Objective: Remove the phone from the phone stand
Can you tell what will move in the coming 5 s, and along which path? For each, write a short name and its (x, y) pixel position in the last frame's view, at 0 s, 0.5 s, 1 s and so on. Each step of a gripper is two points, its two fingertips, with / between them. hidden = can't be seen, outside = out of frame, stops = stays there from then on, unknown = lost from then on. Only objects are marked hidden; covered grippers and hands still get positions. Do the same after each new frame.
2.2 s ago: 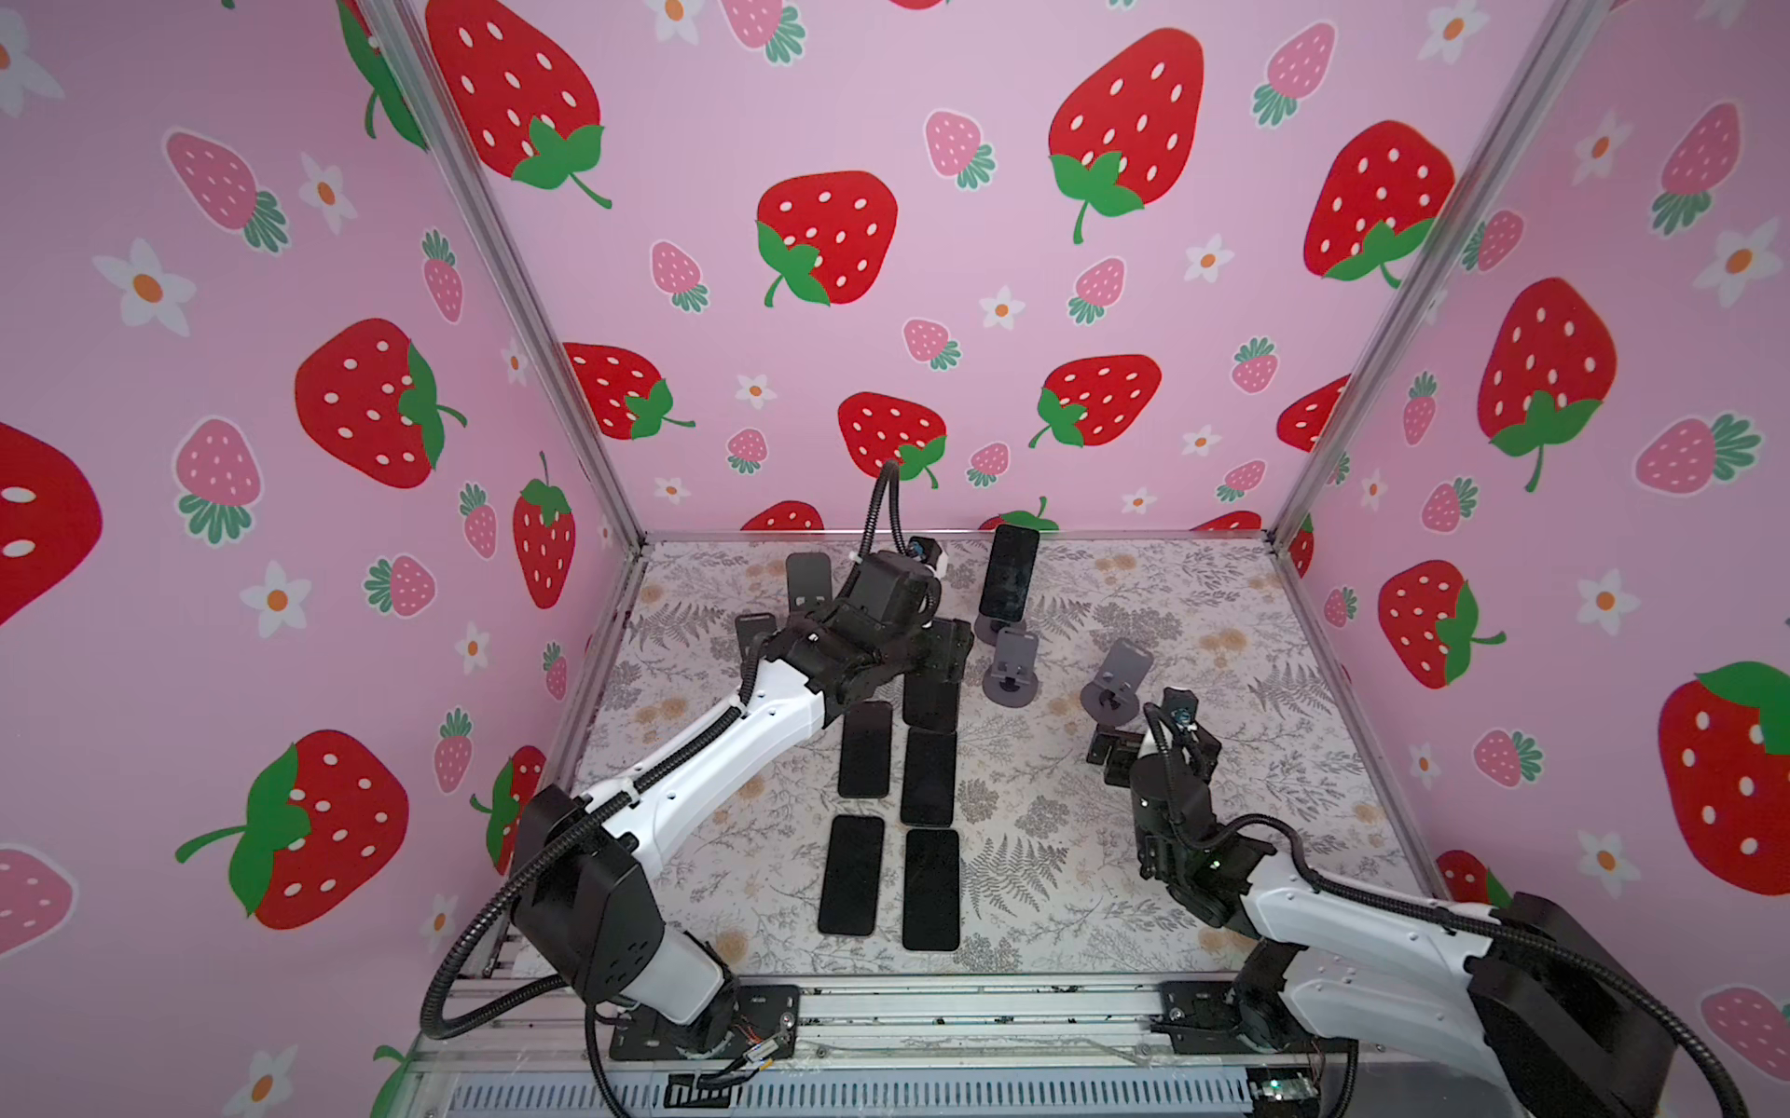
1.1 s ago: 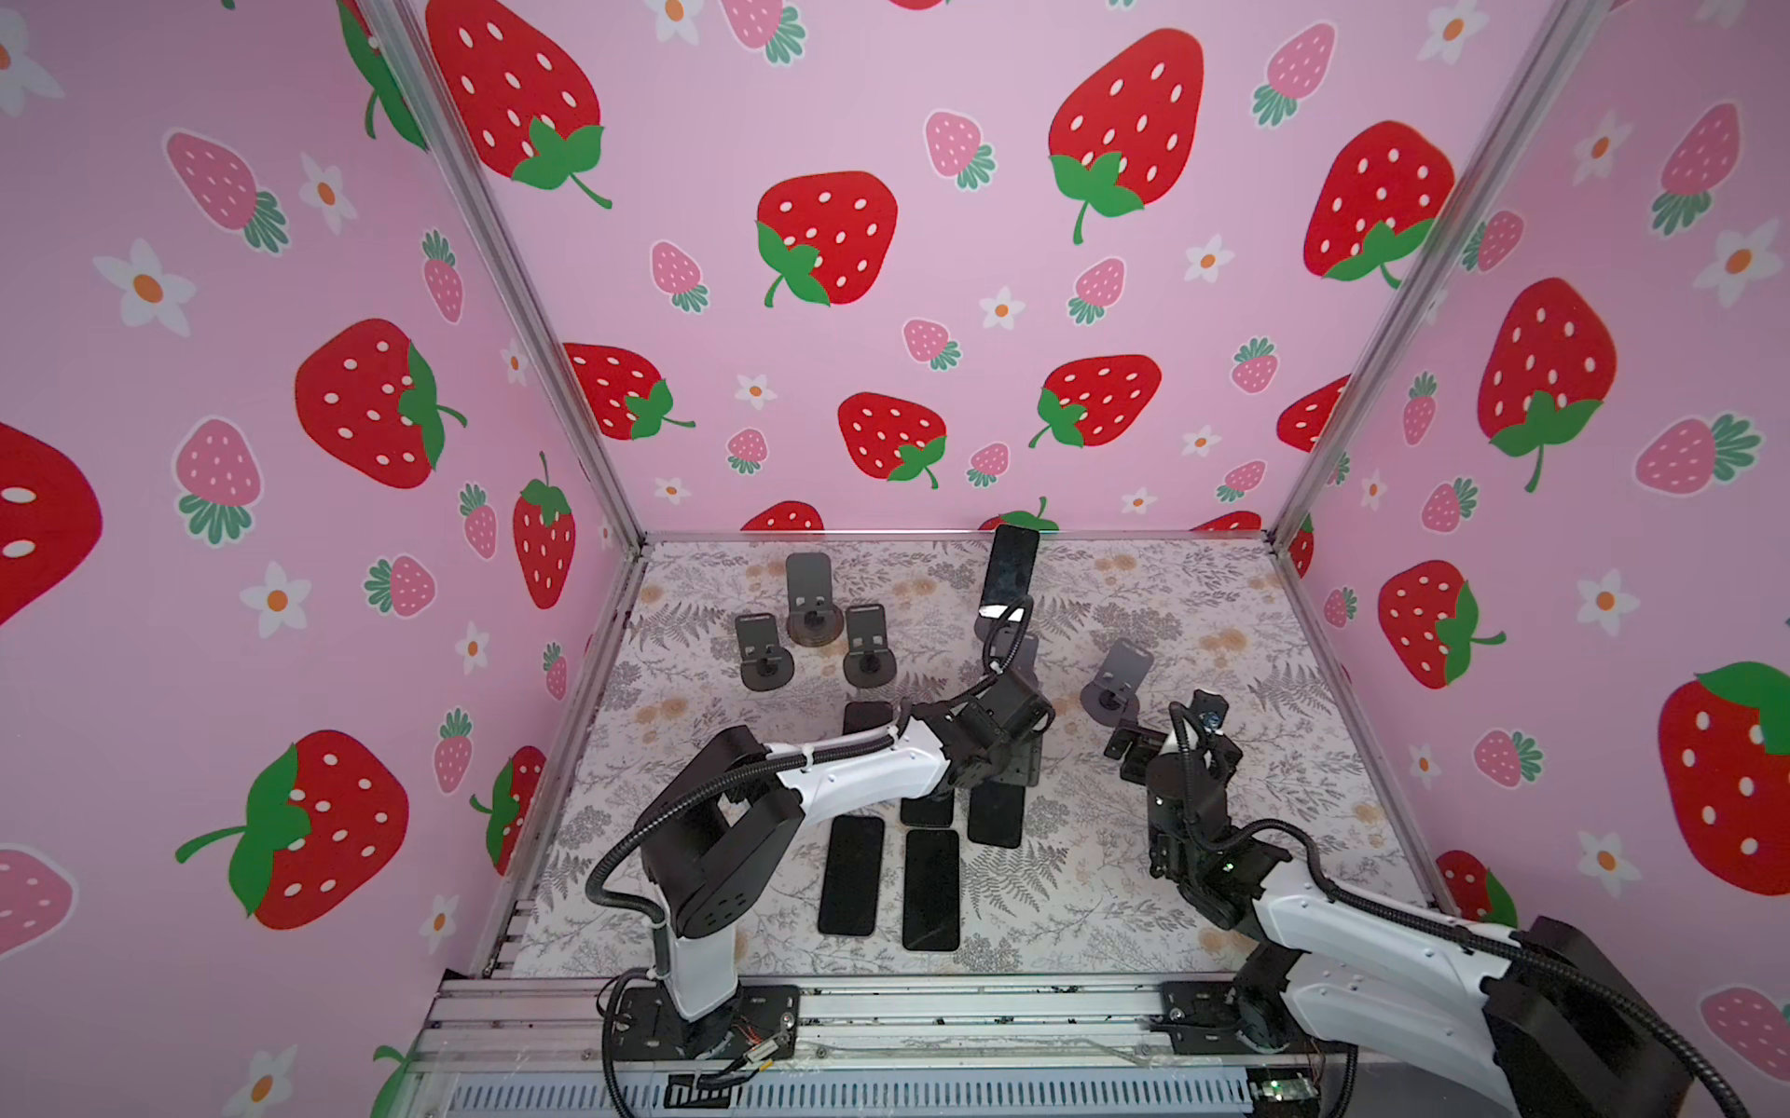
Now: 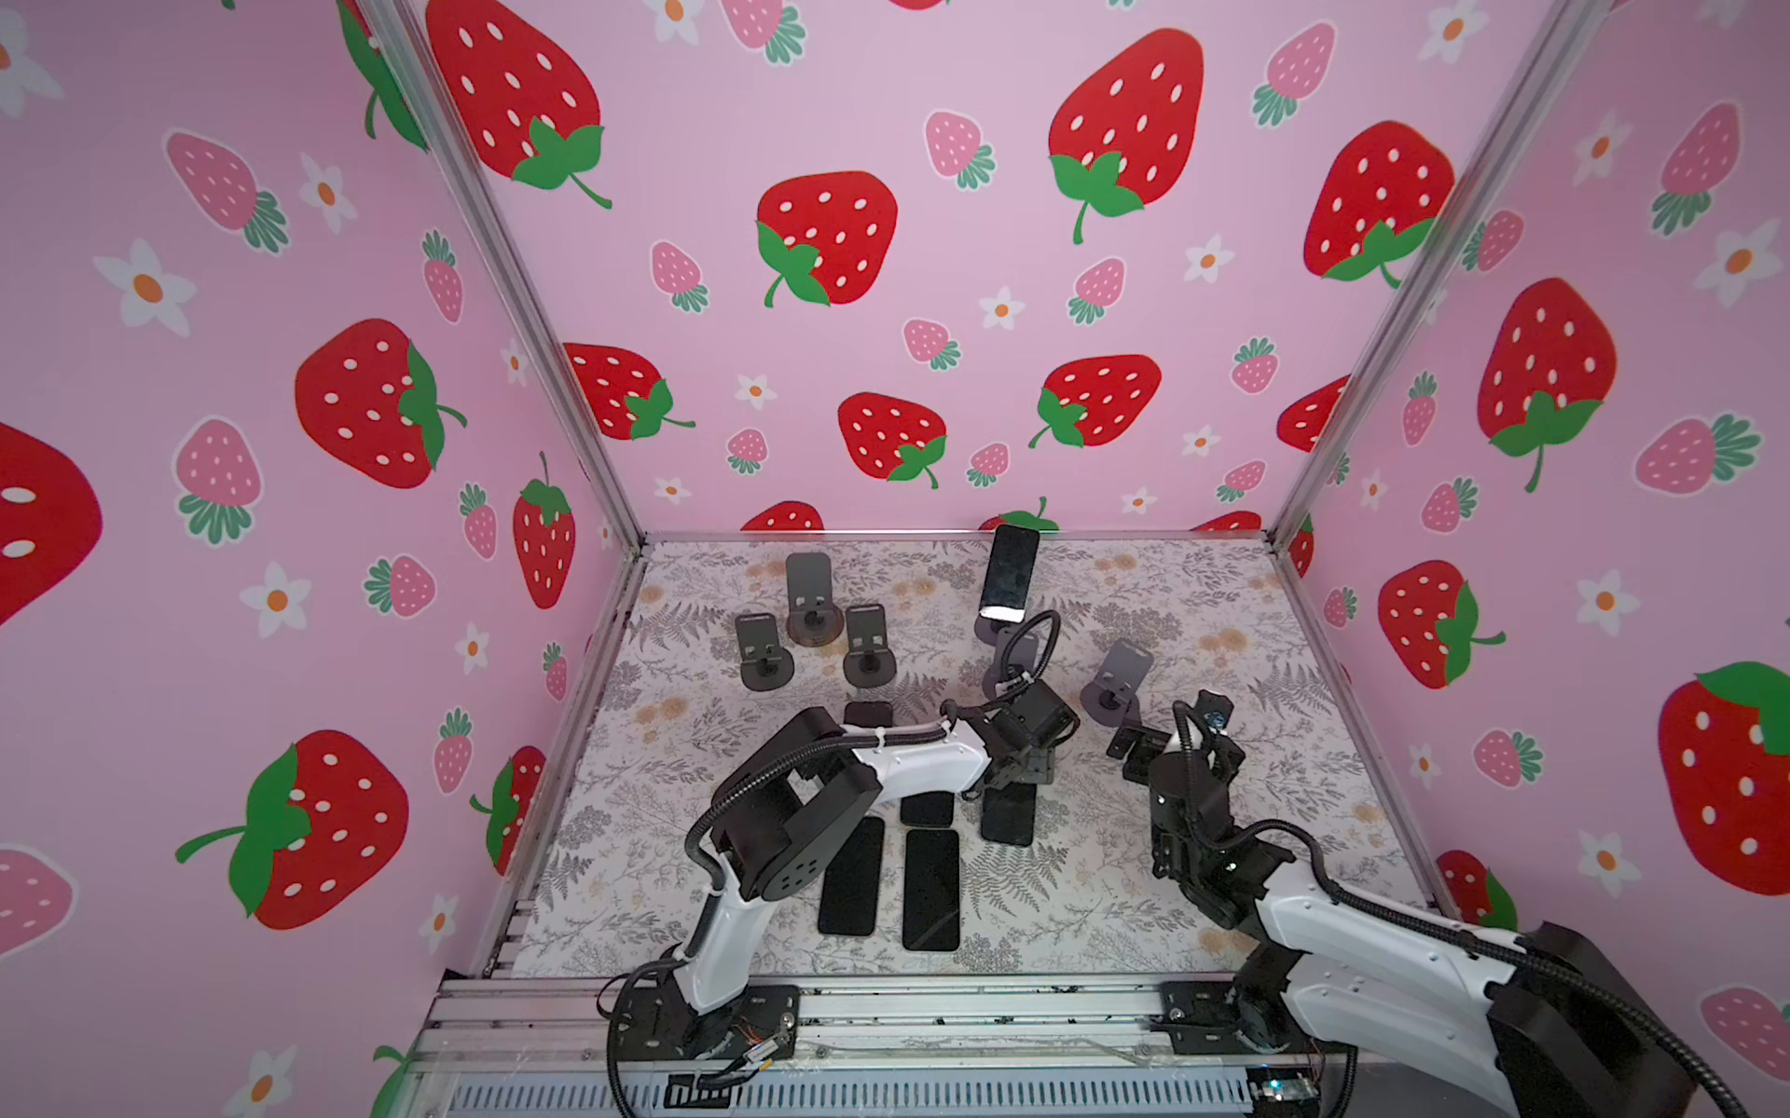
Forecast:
left gripper: (987, 774)/(1043, 783) (987, 771)/(1046, 780) (987, 771)/(1049, 780) (928, 772)/(989, 781) (869, 774)/(928, 782) (828, 780)/(887, 788) (814, 789)/(873, 798) stops
right gripper: (1113, 741)/(1228, 766) (1113, 741)/(1228, 766) (1113, 741)/(1228, 766) (1069, 683)/(1175, 702) (1025, 625)/(1122, 639) (984, 575)/(1068, 586) (974, 554)/(1048, 563) stops

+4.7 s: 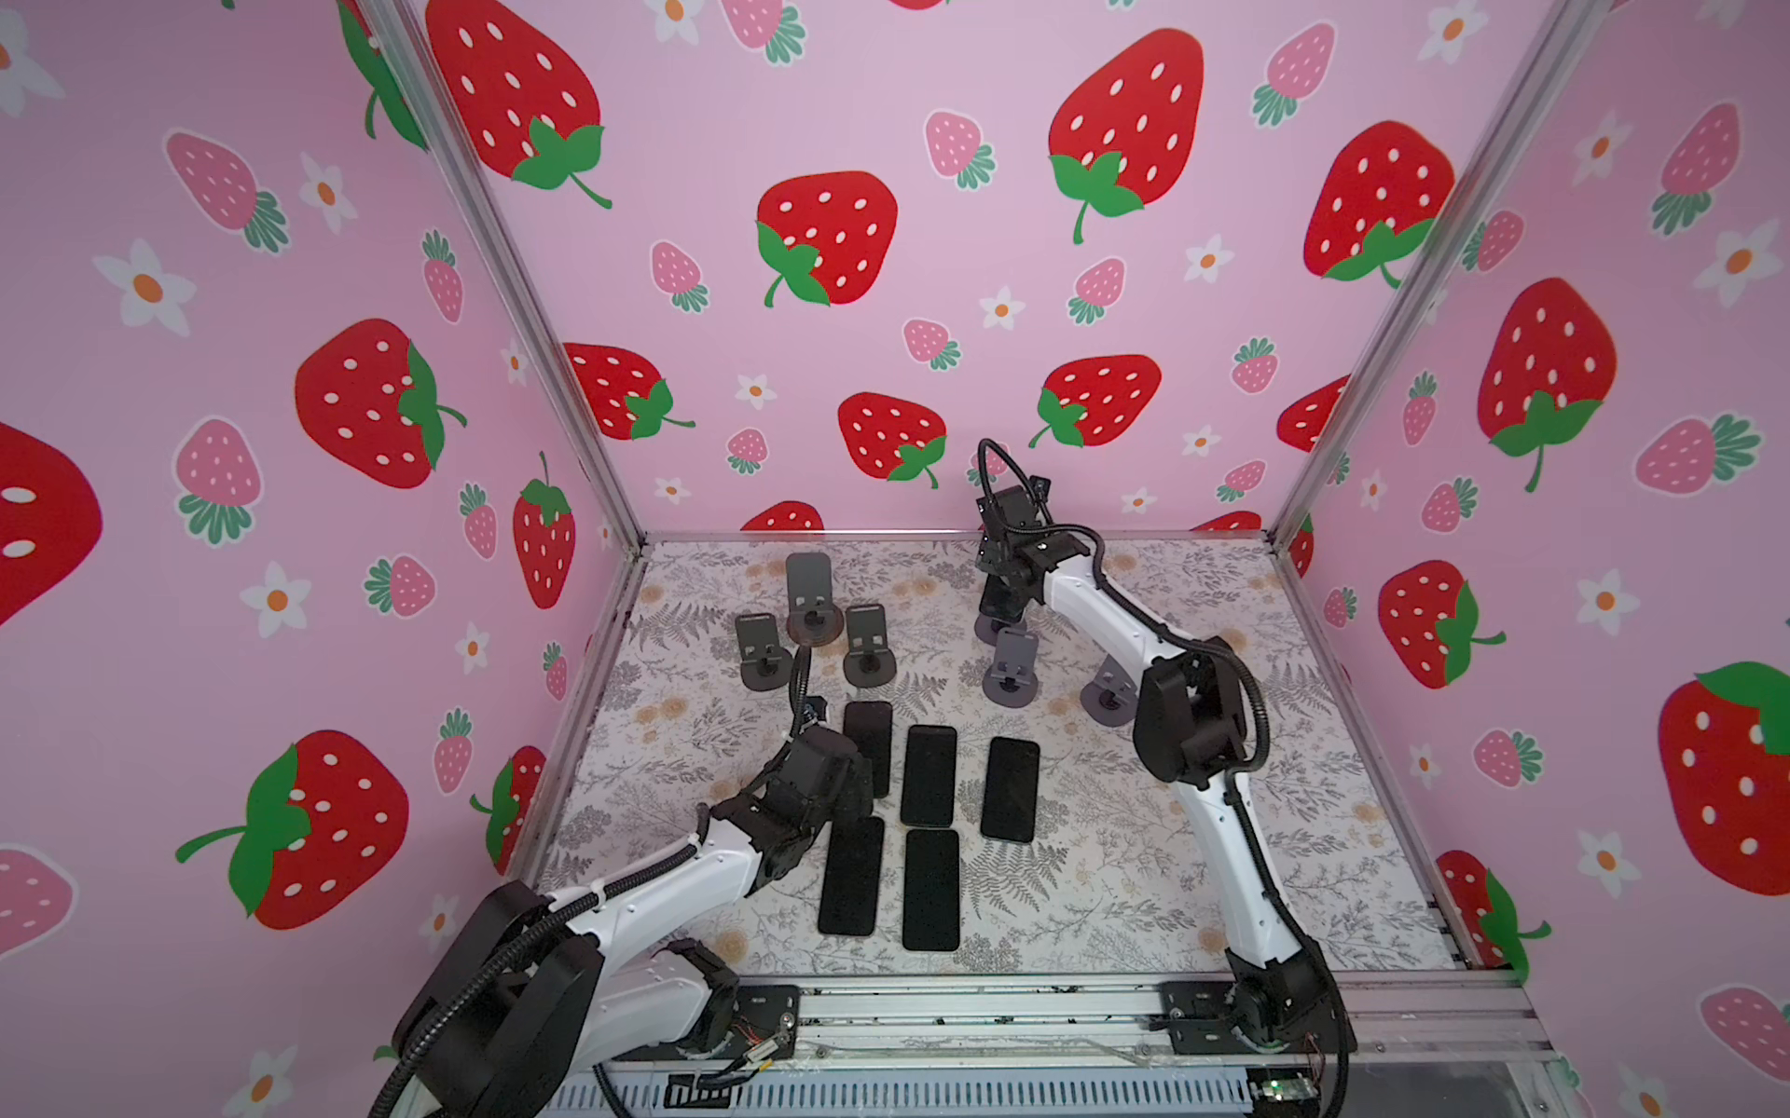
black smartphone: (1007, 573) (1015, 570) (1038, 569) (1087, 633) (1094, 746) (1092, 816) stops
left gripper: (811, 797)/(867, 805) (812, 797)/(868, 805) (817, 797)/(873, 803) (817, 788)/(876, 794) (819, 787)/(879, 793) (819, 784)/(880, 790) (817, 780)/(875, 785) (811, 780)/(873, 786) (781, 784)/(863, 790) (726, 759)/(828, 755) (676, 732)/(787, 717)
right gripper: (982, 553)/(1038, 562) (990, 552)/(1046, 560) (1011, 553)/(1069, 562) (1061, 612)/(1120, 620) (1065, 719)/(1124, 726) (1061, 785)/(1123, 788) (1053, 794)/(1116, 794) (1049, 779)/(1119, 779) (1051, 762)/(1135, 762) (1091, 735)/(1195, 737) (1151, 721)/(1266, 726)

